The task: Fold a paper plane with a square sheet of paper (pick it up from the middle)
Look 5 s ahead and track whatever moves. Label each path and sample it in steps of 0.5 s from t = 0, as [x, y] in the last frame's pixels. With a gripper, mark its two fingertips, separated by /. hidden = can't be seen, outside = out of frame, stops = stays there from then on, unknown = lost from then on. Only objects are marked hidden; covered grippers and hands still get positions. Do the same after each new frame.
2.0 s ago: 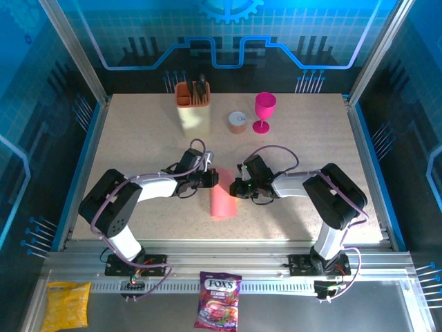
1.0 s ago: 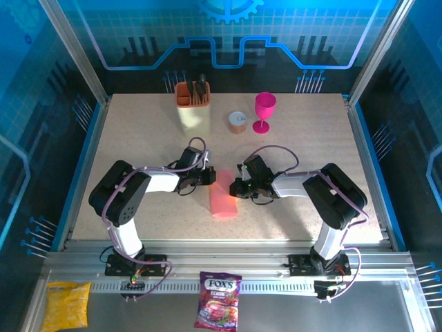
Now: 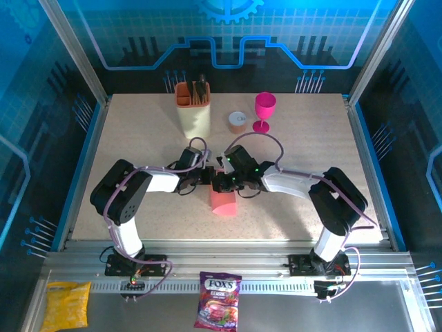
robot's left gripper: [215, 175]/[215, 175] [214, 175]/[215, 175] [214, 175]/[214, 175] [215, 175]/[215, 175] [217, 176]/[217, 176] [216, 176]/[216, 176] [216, 175]/[217, 175] [216, 175]/[216, 175] [216, 174]/[216, 174] [213, 179]/[214, 179] [216, 193]/[217, 193]
robot's right gripper: [213, 188]/[213, 188] [208, 197]/[208, 197] [207, 199]/[208, 199] [207, 200]/[207, 200] [209, 209]/[210, 209] [210, 211]/[210, 211] [216, 228]/[216, 228] [216, 203]/[216, 203] [215, 208]/[216, 208] stops

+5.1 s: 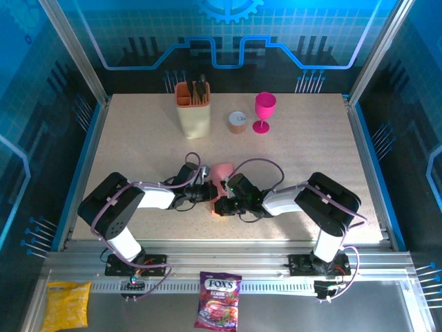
robot's left gripper: [217, 192]/[217, 192] [216, 186]/[216, 186] [215, 176]/[215, 176] [212, 165]/[212, 165] [209, 160]/[210, 160] [216, 164]/[216, 164] stops
robot's right gripper: [216, 209]/[216, 209] [215, 209]/[215, 209] [214, 208]/[214, 208] [214, 208]/[214, 208] [214, 208]/[214, 208] [214, 208]/[214, 208] [213, 207]/[214, 207] [216, 205]/[217, 205] [212, 186]/[212, 186] [208, 189]/[209, 189] [210, 197]/[210, 197]

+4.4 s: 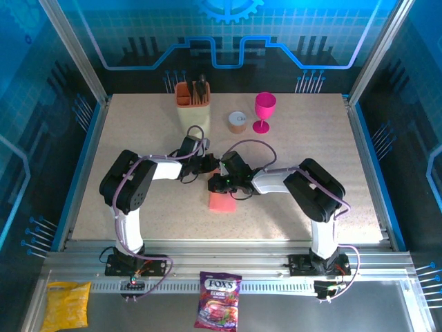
robot's left gripper: [215, 164]/[215, 164] [215, 165]/[215, 165] [215, 165]/[216, 165] [219, 163]/[220, 163] [218, 184]/[220, 184] [221, 183]/[223, 183] [217, 175]/[219, 175] stops
robot's right gripper: [209, 187]/[209, 187] [209, 194]/[209, 194] [208, 214]/[209, 214] [245, 200]/[245, 200] [255, 197]/[260, 198] [236, 208]/[241, 209] [234, 209]/[240, 209] [231, 207]/[236, 207] stops

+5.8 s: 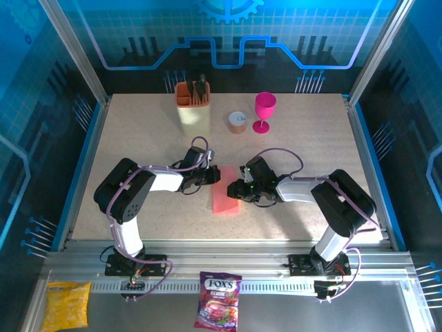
pink sheet of paper: [225, 190] [225, 190] [225, 190] [225, 190] [226, 190] [228, 193] stops
robot's left gripper: [219, 176]/[219, 176] [218, 176]/[221, 176] [222, 190]/[235, 195] [227, 206]/[242, 216] [235, 204]/[236, 205] [234, 205]/[234, 205] [236, 209]/[236, 209] [230, 203]/[230, 203] [223, 200]/[224, 200] [218, 198]/[218, 198] [218, 199]/[218, 199]
robot's right gripper: [228, 194]/[234, 196] [231, 188]/[231, 189] [231, 188]/[231, 189] [230, 189]/[231, 189] [230, 189]/[231, 189] [236, 181]/[242, 184] [229, 178]/[230, 178] [228, 186]/[229, 186] stops

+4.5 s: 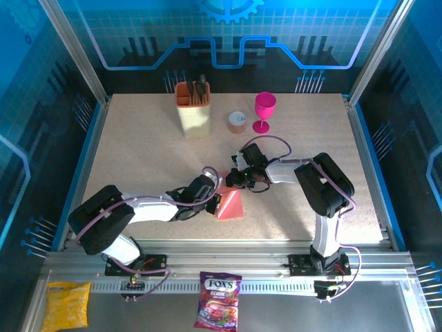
robot's left gripper: [218, 198]/[218, 198] [218, 199]/[218, 199] [221, 198]/[221, 198] [221, 198]/[221, 198] [220, 198]/[220, 198] [225, 197]/[225, 197] [228, 204]/[229, 205] [224, 210]/[225, 210] [214, 219]/[214, 219] [222, 211]/[222, 211] [224, 213]/[224, 213]
robot's right gripper: [227, 185]/[227, 185] [226, 185]/[227, 185] [233, 176]/[233, 176] [228, 196]/[229, 196] stops

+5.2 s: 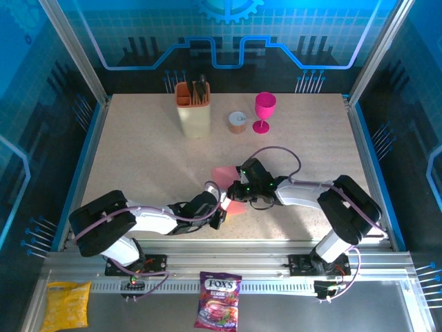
pink sheet of paper: [229, 190] [229, 190] [229, 189] [236, 183] [240, 179] [234, 187] [230, 193] stops
robot's left gripper: [225, 213]/[225, 213] [224, 213]/[225, 213] [224, 213]/[224, 213] [225, 212]/[225, 212] [225, 212]/[225, 212] [224, 209]/[224, 209] [225, 213]/[225, 213] [228, 212]/[228, 213] [228, 212]/[228, 212] [228, 212]/[228, 212] [234, 189]/[234, 189]
robot's right gripper: [229, 195]/[229, 195] [223, 203]/[223, 203] [226, 205]/[226, 205] [230, 197]/[230, 197] [241, 183]/[241, 183] [235, 191]/[235, 191] [228, 200]/[228, 200] [231, 195]/[235, 196] [234, 189]/[240, 191] [240, 183]/[247, 186] [256, 190]/[263, 193]

